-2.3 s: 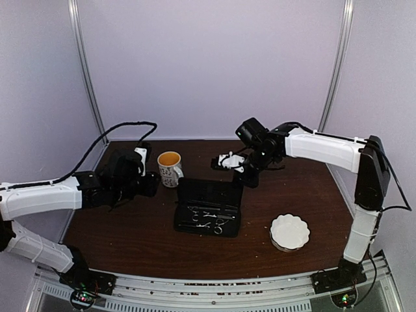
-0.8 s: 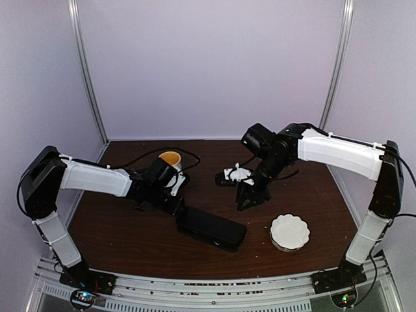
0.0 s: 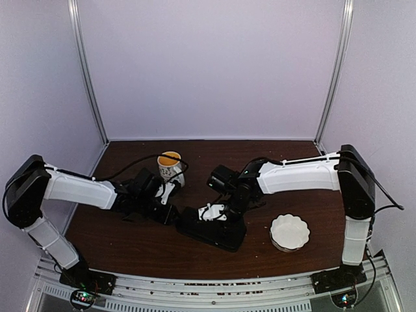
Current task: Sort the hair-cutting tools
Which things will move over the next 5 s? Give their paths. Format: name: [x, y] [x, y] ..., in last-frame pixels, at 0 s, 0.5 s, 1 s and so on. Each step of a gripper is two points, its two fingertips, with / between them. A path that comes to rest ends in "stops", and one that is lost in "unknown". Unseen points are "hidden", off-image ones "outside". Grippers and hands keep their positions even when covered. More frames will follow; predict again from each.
left gripper: [172, 225]/[179, 215] [166, 228]/[174, 220] [161, 220]/[170, 210] [159, 216]/[171, 205] [161, 221]/[177, 213] [164, 225]/[180, 218] [167, 227]/[182, 220] [167, 234]/[181, 227] [165, 246]/[180, 237] stops
right gripper: [224, 228]/[237, 226] [231, 217]/[247, 213] [222, 233]/[239, 230] [217, 243]/[234, 240] [226, 241]/[244, 235] [231, 239]/[248, 233] [232, 238]/[250, 231] [234, 236]/[252, 229] [236, 235]/[254, 229] [237, 239]/[256, 233] [233, 243]/[252, 236]

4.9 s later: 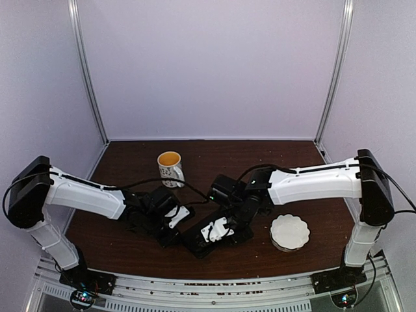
left gripper: [166, 247]/[181, 239] [166, 246]/[181, 239] [164, 246]/[180, 239] [163, 246]/[180, 239] [165, 249]/[181, 245] [168, 253]/[183, 251] [164, 249]/[181, 246] [161, 242]/[176, 237] [164, 252]/[180, 250] [167, 254]/[184, 252] [165, 245]/[184, 238]
right gripper: [233, 244]/[252, 237] [231, 242]/[250, 236] [224, 239]/[242, 231] [219, 247]/[235, 238] [217, 247]/[234, 240] [214, 246]/[232, 242] [226, 237]/[244, 232] [238, 227]/[256, 223] [239, 228]/[257, 225] [240, 229]/[258, 226] [243, 228]/[262, 225]

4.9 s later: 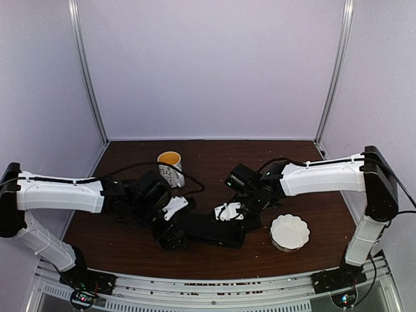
black zippered tool case: [211, 229] [211, 229] [211, 229] [211, 229] [210, 229] [209, 228] [209, 228] [195, 223] [190, 221] stops
left gripper: [168, 250]/[187, 245] [155, 214]/[173, 200] [160, 192]/[171, 176] [175, 189]/[183, 174] [181, 200]/[191, 191] [178, 215]/[190, 207] [173, 227]/[186, 219] [165, 234]/[176, 225] [162, 236]/[173, 226] [161, 235]/[172, 225] [163, 230]/[175, 218]
right gripper: [243, 230]/[261, 227] [242, 225]/[265, 223] [246, 241]/[265, 241] [241, 249]/[260, 248] [242, 215]/[258, 219] [246, 199]/[261, 207] [235, 225]/[251, 224] [211, 232]/[224, 228] [210, 216]/[225, 216] [225, 179]/[248, 188] [222, 234]/[249, 236]

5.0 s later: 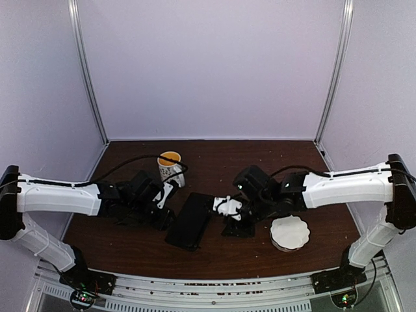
left gripper: [163, 230]/[175, 218] [167, 230]/[179, 218] [166, 229]/[178, 217] [164, 229]/[177, 217] [169, 233]/[179, 222] [176, 237]/[182, 225] [178, 233]/[184, 221] [177, 233]/[182, 221] [179, 234]/[184, 223] [175, 238]/[180, 227] [162, 249]/[171, 237]
right gripper: [222, 235]/[249, 237] [208, 254]/[230, 257] [200, 258]/[220, 262] [197, 257]/[216, 261] [201, 257]/[219, 260] [209, 257]/[228, 257] [212, 249]/[231, 248] [212, 239]/[230, 241] [212, 224]/[228, 228] [214, 214]/[229, 220] [223, 234]/[240, 239]

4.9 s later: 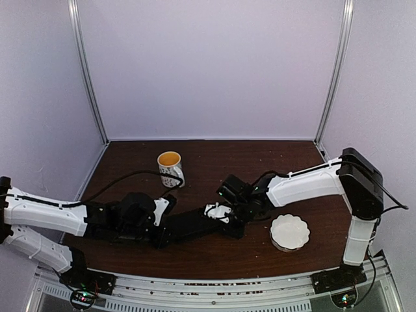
black zippered tool case: [192, 224] [197, 225] [198, 225] [199, 225] [202, 224] [205, 222] [203, 224] [202, 226] stops
left gripper: [162, 248]/[170, 235] [162, 257]/[177, 246] [178, 255]/[189, 246] [187, 252]/[196, 244] [189, 251]/[198, 244] [189, 251]/[198, 243] [184, 249]/[194, 241] [194, 259]/[203, 251] [196, 267]/[205, 258] [201, 270]/[210, 260] [207, 268]/[216, 259]
right gripper: [223, 233]/[240, 238] [220, 240]/[238, 243] [220, 240]/[238, 243] [224, 237]/[240, 240] [229, 231]/[244, 234] [235, 221]/[249, 225] [238, 227]/[254, 227] [235, 237]/[252, 238] [233, 243]/[250, 244] [233, 243]/[250, 245] [235, 240]/[251, 242]

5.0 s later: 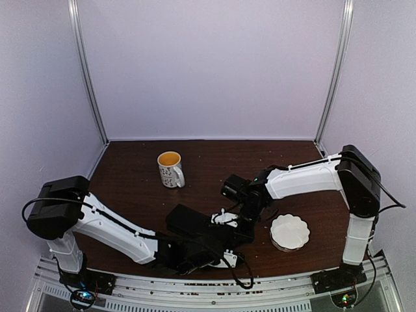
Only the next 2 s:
black zippered tool case: [201, 227] [194, 225] [193, 220] stops
left gripper: [207, 268]/[216, 259] [199, 266]/[208, 257] [211, 252]/[219, 243] [178, 211]/[192, 199] [133, 160]/[140, 141]
right gripper: [235, 240]/[251, 242] [231, 231]/[246, 228] [244, 201]/[260, 199] [271, 151]/[292, 161] [274, 142]/[289, 158]

